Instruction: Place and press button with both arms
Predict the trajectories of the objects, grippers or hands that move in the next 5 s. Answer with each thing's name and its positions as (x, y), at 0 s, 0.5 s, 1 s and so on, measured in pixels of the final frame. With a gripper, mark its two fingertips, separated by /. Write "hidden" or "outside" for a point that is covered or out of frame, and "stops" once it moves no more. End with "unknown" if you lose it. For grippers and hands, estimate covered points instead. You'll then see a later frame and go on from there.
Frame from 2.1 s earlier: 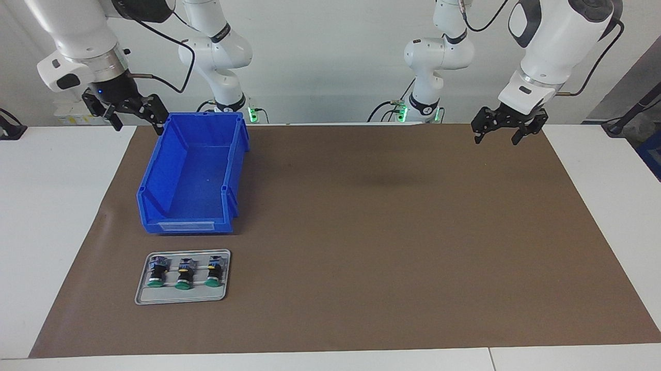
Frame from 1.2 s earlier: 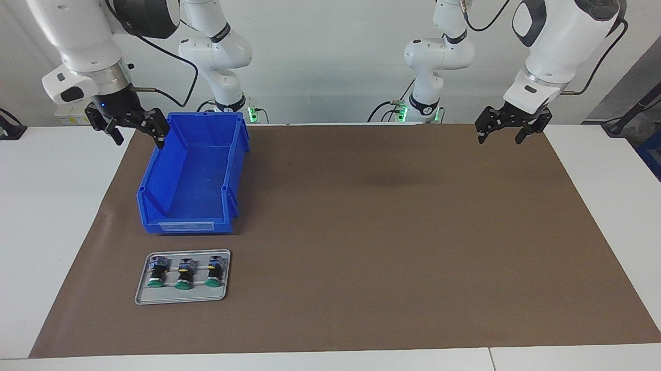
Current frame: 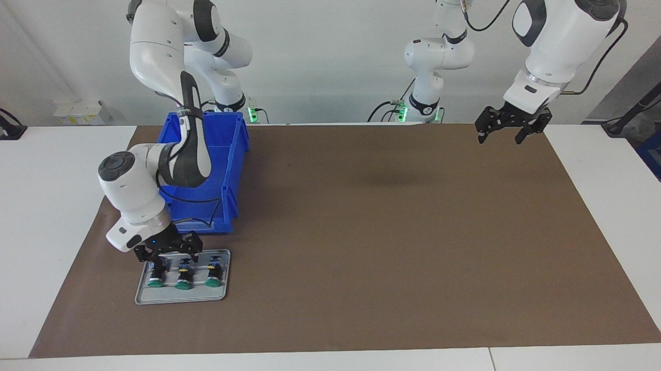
green-capped push button: (185, 274) (185, 275) (185, 275) (180, 278) (194, 259) (276, 235) (336, 217) (363, 212) (370, 208) stops
robot's right gripper: (161, 265)/(194, 260) (166, 273)/(195, 268) (175, 275)/(197, 271) (177, 279)/(188, 277) (192, 254)/(201, 259) (282, 231)/(285, 240) (342, 215)/(343, 223) (368, 210)/(370, 217) (370, 205)/(372, 213) (371, 204)/(374, 215) (365, 197)/(373, 217)

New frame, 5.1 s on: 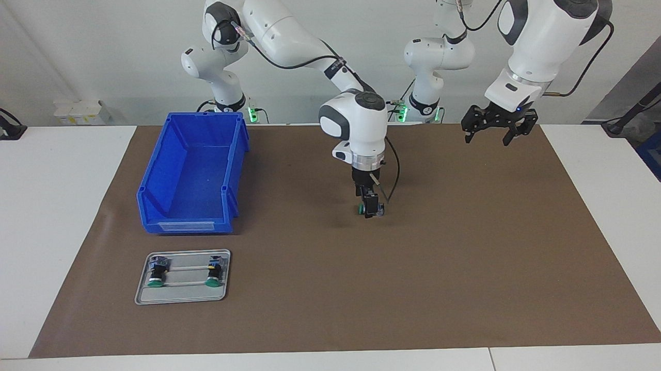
robot's left gripper: (470, 140)/(505, 142) (435, 137)/(470, 149) (401, 139)/(430, 156) (381, 126)/(401, 147) (368, 120)/(384, 141) (368, 120)/(383, 142) (363, 143)/(376, 165) (365, 168)/(375, 191) (361, 192)/(369, 215) stops
robot's right gripper: (359, 197)/(368, 217) (288, 193)/(302, 213) (199, 185)/(220, 203) (138, 158)/(167, 169) (120, 123)/(156, 128) (121, 124)/(160, 127) (111, 121)/(151, 124) (119, 122)/(158, 124) (122, 128)/(161, 129) (127, 132)/(166, 133) (127, 132)/(166, 134)

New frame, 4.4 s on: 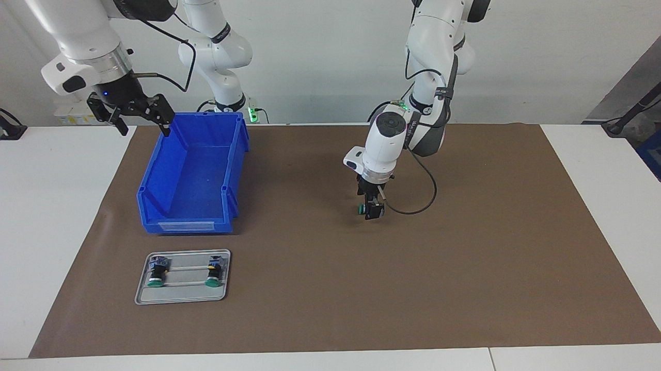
green-capped push button: (372, 209) (372, 209) (372, 209) (372, 209) (372, 208) (373, 211) (390, 219) (413, 217) (419, 211) (407, 200) (395, 190)
robot's left gripper: (360, 196)/(368, 218) (361, 195)/(368, 218) (360, 197)/(366, 217) (360, 202)/(365, 217) (361, 205)/(364, 215) (362, 208)/(365, 217) (379, 219)/(385, 229) (398, 214)/(406, 225) (410, 207)/(417, 218) (402, 196)/(407, 207) (389, 184)/(393, 194)

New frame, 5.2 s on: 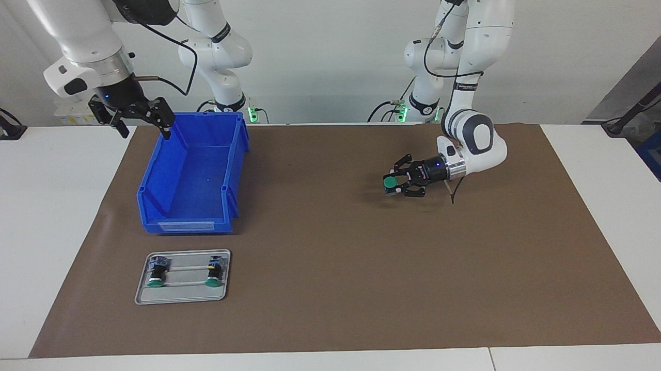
robot's left gripper: (385, 180)/(389, 191) (382, 179)/(386, 190) (375, 182)/(378, 194) (374, 180)/(378, 193) (377, 178)/(383, 198) (390, 177)/(397, 204) (410, 173)/(417, 206) (430, 154)/(443, 188) (451, 129)/(477, 154) (400, 122)/(429, 133) (392, 149)/(397, 149)

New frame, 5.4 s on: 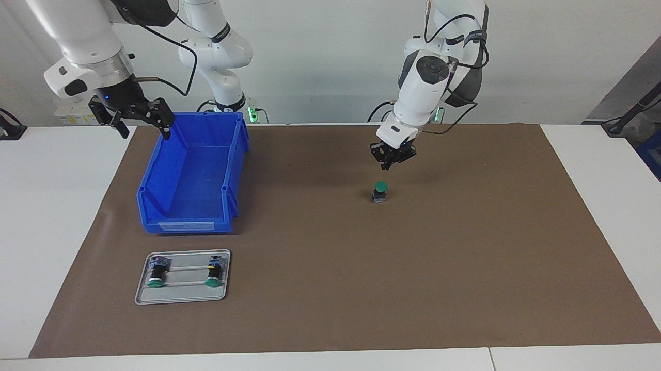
robot's left gripper: (383, 168)/(386, 168) (381, 178)/(385, 178) (381, 182)/(385, 182) (381, 184)/(385, 184) (378, 185)/(381, 186) (378, 186)/(383, 186) (408, 171)/(421, 171) (489, 147)/(513, 147) (489, 146)/(527, 145) (484, 158)/(520, 158) (484, 145)/(519, 145)
robot's right gripper: (128, 135)/(166, 137) (128, 135)/(166, 137) (128, 135)/(166, 136) (128, 135)/(167, 137) (128, 135)/(167, 137) (128, 135)/(167, 137) (128, 135)/(167, 136) (131, 136)/(170, 137) (196, 144)/(234, 146) (283, 162)/(316, 164) (349, 181)/(379, 185)

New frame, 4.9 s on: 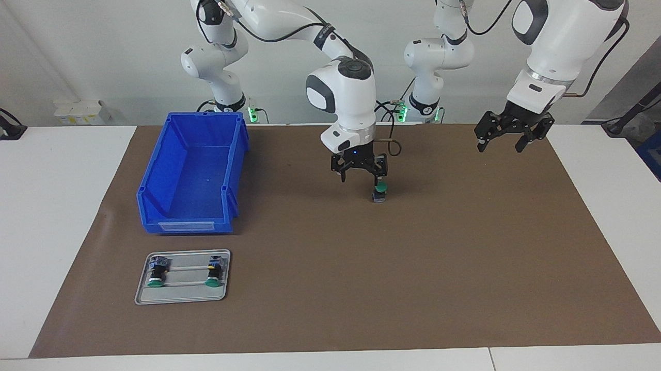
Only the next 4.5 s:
green-capped push button: (380, 192) (380, 192) (380, 192) (380, 192) (380, 192) (366, 194) (289, 189) (211, 182) (189, 185) (193, 194)
robot's left gripper: (483, 148)/(519, 148) (491, 136)/(528, 137) (493, 140)/(529, 141) stops
robot's right gripper: (345, 181)/(375, 184) (370, 194)/(398, 196) (368, 195)/(396, 198) (367, 195)/(392, 197) (373, 198)/(386, 198) (365, 200)/(378, 201) (285, 198)/(300, 199) (191, 180)/(206, 181) (181, 192)/(194, 192) (189, 200)/(201, 200)

